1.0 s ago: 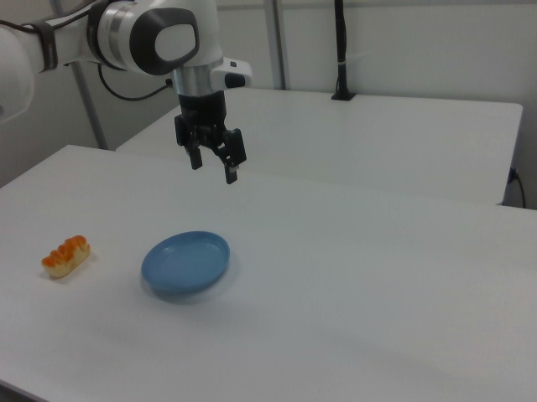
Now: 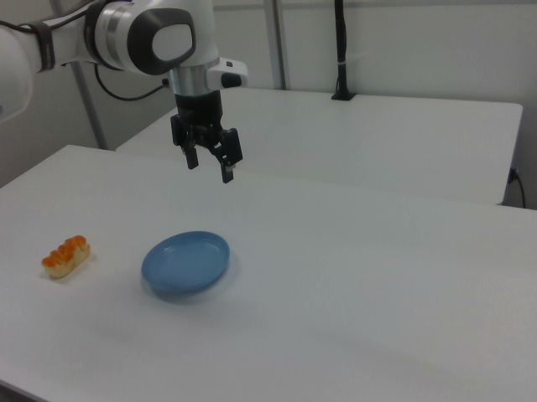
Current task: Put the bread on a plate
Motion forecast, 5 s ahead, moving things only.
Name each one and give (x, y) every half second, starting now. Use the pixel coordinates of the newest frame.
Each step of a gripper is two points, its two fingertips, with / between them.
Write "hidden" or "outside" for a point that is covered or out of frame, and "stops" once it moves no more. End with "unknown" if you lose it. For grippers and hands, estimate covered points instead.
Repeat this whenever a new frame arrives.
orange-topped bread: (66, 256) (66, 256) (66, 256) (66, 256) (66, 256) (63, 257) (65, 254) (103, 233) (141, 212) (172, 201) (179, 226)
gripper: (227, 180)/(195, 168) (188, 174)/(156, 166) (107, 179)/(77, 173) (77, 206)/(52, 200) (72, 238)/(48, 233) (75, 261)/(55, 258) (62, 260)/(56, 260) (84, 195)/(77, 194) (148, 184)/(142, 182) (181, 212)/(175, 210) (187, 242)/(181, 241)

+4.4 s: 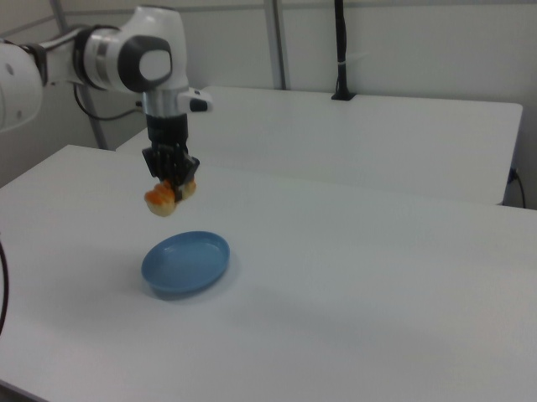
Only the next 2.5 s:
orange-topped bread: (170, 195) (178, 221) (185, 246) (188, 255) stops
gripper: (177, 201)/(171, 199) (186, 237)/(180, 236) (198, 254)/(178, 249) (202, 241)/(175, 233) (206, 196)/(177, 188) (219, 175)/(189, 165)

